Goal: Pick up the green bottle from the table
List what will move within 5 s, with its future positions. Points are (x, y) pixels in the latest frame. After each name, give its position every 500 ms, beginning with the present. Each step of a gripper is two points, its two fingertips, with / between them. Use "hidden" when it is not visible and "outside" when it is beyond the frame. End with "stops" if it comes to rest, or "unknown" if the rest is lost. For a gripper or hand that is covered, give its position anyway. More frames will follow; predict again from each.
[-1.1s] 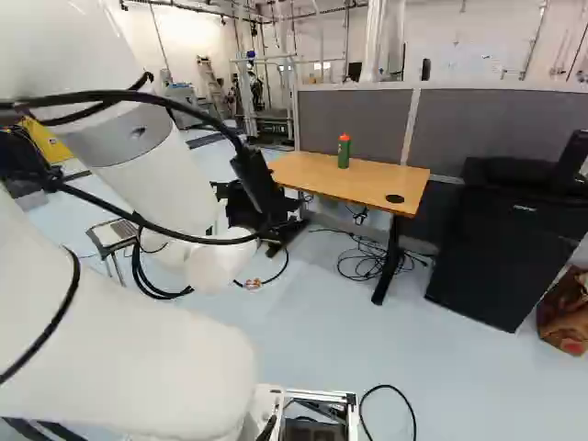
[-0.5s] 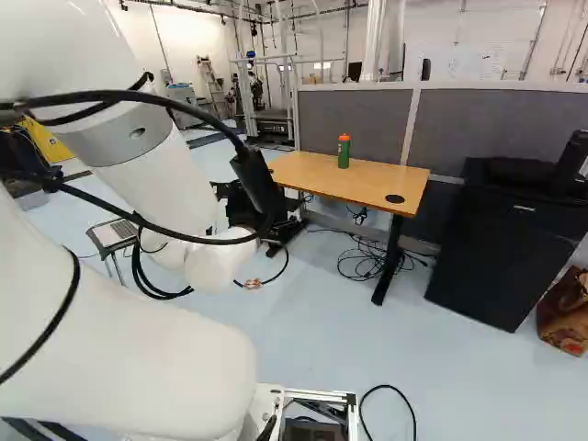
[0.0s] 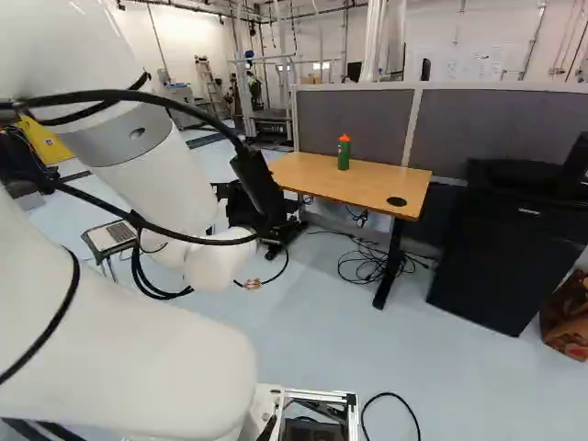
green bottle with orange cap: (344, 152) (344, 157) (337, 161) (322, 165) (305, 171) (300, 177) (299, 186) stops
black robot gripper: (215, 219)/(296, 221) (215, 219)/(296, 221) (215, 219)/(296, 221) (215, 219)/(296, 221) (215, 219)/(296, 221) (215, 219)/(296, 221) (217, 216)/(297, 219) (223, 208)/(298, 212) (234, 202)/(303, 206) (246, 197)/(307, 201) (258, 192)/(312, 196)

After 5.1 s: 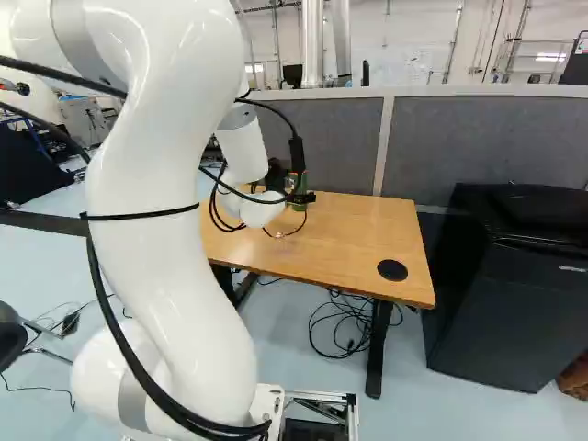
green bottle with orange cap: (299, 187) (299, 187) (299, 187) (300, 187) (300, 187) (300, 183) (297, 180) (292, 177) (285, 178) (280, 182) (277, 190)
black robot gripper: (261, 191)/(313, 195) (271, 188)/(318, 192) (278, 186)/(319, 190) (286, 186)/(315, 188) (290, 186)/(312, 187) (288, 182)/(311, 184) (284, 178)/(310, 180) (277, 176)/(306, 178) (268, 177)/(300, 179) (261, 181)/(295, 183) (258, 188)/(293, 191)

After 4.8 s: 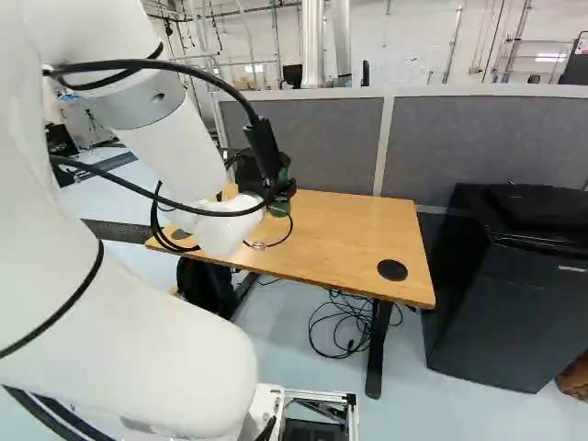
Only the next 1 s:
green bottle with orange cap: (279, 184) (274, 198) (269, 216)
black robot gripper: (260, 183)/(294, 185) (254, 197)/(290, 199) (249, 214)/(286, 217)

